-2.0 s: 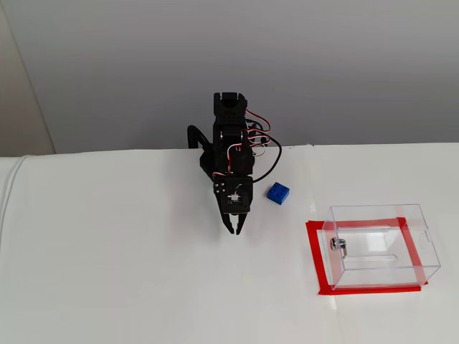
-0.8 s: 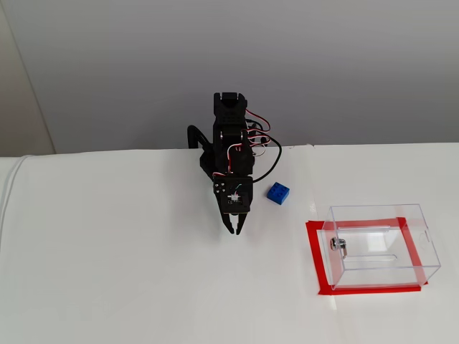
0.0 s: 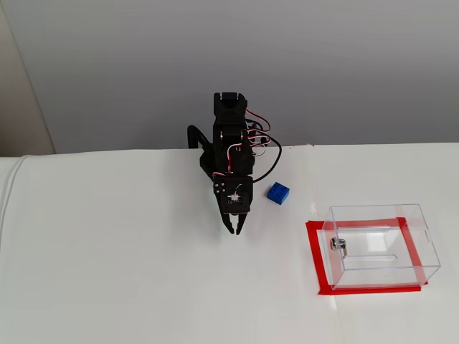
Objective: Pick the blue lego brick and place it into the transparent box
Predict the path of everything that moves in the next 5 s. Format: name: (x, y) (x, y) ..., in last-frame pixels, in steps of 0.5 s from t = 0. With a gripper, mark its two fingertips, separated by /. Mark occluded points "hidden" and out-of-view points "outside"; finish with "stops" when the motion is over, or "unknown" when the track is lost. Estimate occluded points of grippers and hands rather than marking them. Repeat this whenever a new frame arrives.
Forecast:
black gripper: (232, 233)/(238, 234) (232, 233)/(238, 234) (232, 233)/(238, 234) (232, 233)/(238, 234) (232, 233)/(238, 234) (246, 229)/(251, 229) (260, 225)/(264, 224) (273, 221)/(278, 219) (276, 213)/(281, 212) (286, 200)/(290, 198) (281, 189)/(286, 187)

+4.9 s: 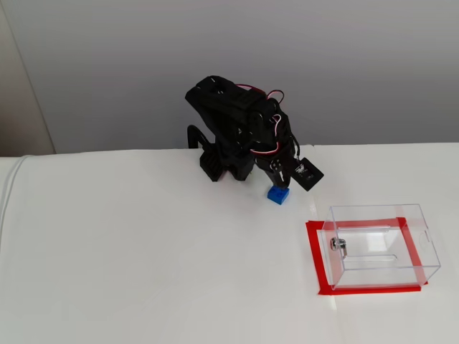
black gripper: (283, 188)/(287, 186) (270, 193)/(281, 187) (266, 193)/(278, 186) (262, 194)/(278, 186) (264, 196)/(281, 185) (265, 196)/(282, 185) (266, 196)/(284, 186) (261, 196)/(280, 186) (258, 195)/(278, 186) (262, 197)/(280, 187) (267, 198)/(281, 188)

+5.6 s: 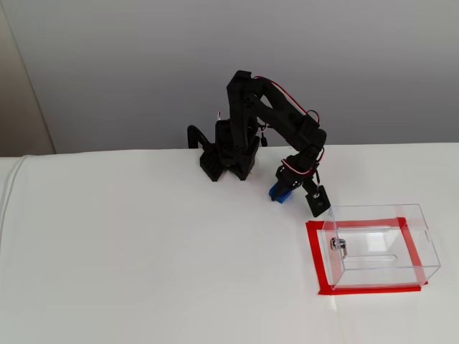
blue lego brick: (280, 192) (288, 188) (302, 182) (317, 171) (342, 160) (365, 162) (377, 182) (386, 206) (377, 222) (364, 235) (351, 245)
black gripper: (273, 200)/(283, 189) (282, 197)/(291, 187) (296, 192)/(305, 181) (312, 183)/(321, 171) (339, 173)/(347, 159) (364, 176)/(370, 160) (376, 195)/(383, 179) (384, 219)/(392, 203) (385, 224)/(394, 208) stops

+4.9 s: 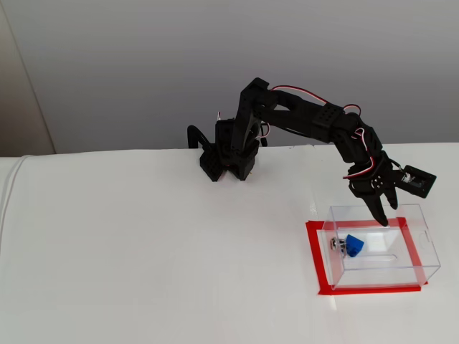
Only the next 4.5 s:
black gripper: (386, 225)/(395, 209) (388, 222)/(395, 208) (387, 208)/(391, 205) (356, 194)/(361, 191) (303, 192)/(308, 190) (266, 207)/(272, 207) (241, 223)/(246, 224) (233, 234)/(238, 235) stops

